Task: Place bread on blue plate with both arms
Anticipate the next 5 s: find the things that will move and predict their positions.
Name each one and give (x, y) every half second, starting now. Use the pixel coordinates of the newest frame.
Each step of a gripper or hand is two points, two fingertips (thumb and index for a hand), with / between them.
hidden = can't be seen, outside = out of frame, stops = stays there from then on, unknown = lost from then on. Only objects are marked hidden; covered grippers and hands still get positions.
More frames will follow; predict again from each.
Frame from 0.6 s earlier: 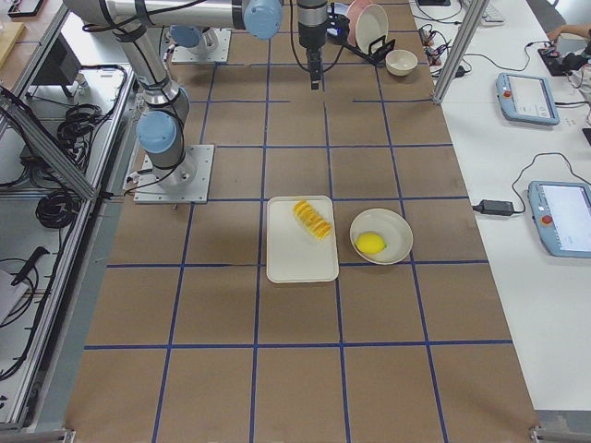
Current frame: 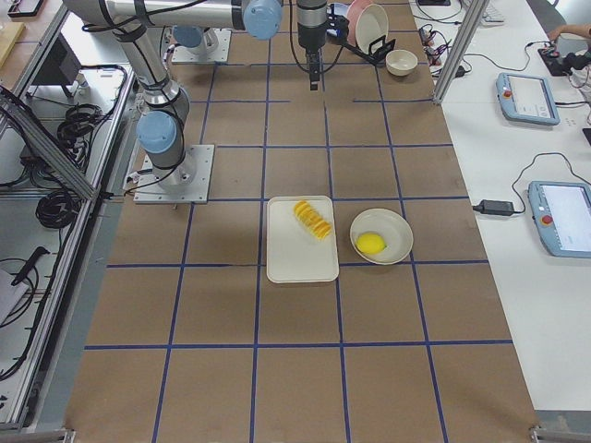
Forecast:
yellow ridged bread: (312, 219) (312, 219) (312, 219) (312, 219) (312, 219) (311, 219) (310, 220) (309, 220) (318, 219) (336, 202) (348, 154)
blue plate: (336, 19) (336, 19) (336, 19) (336, 19) (336, 19) (336, 15) (336, 10) (336, 4) hidden hidden (308, 6)
black robot gripper: (314, 90)/(314, 87) (316, 129)/(317, 125) (318, 167)/(319, 162) (321, 203)/(322, 197) (321, 221)/(324, 214) (318, 227)/(321, 219) (313, 228)/(317, 219) (308, 229)/(313, 220) (319, 223)/(322, 215) (339, 204)/(339, 198) (352, 156)/(350, 150)

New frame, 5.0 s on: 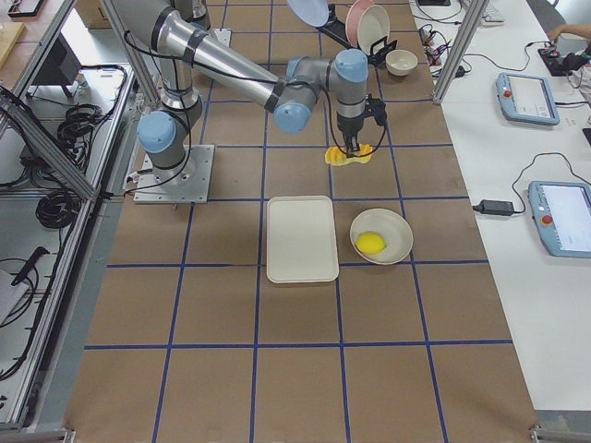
yellow ridged bread: (348, 154) (334, 118) (323, 90) (320, 85) (314, 87) (308, 89) (303, 92) (302, 96) (302, 100) stops
blue plate: (308, 6) (307, 40) (305, 72) (304, 99) stops
black robot gripper: (352, 156)/(350, 150) (337, 119)/(335, 113) (326, 92)/(324, 86) (323, 87)/(321, 82) (317, 89)/(315, 84) (310, 92)/(309, 86) (306, 94)/(305, 88) (306, 95)/(306, 89) (307, 97)/(306, 91) (311, 93)/(310, 87) (320, 82)/(318, 77)
person's hand: (555, 40)/(550, 42) (555, 40)/(550, 42) (555, 40)/(550, 42) (552, 38)/(548, 41) (533, 26)/(528, 27) (513, 14)/(508, 14) (505, 9)/(500, 8) (524, 21)/(519, 22) (544, 33)/(539, 35) (555, 40)/(550, 42) (555, 40)/(550, 42)

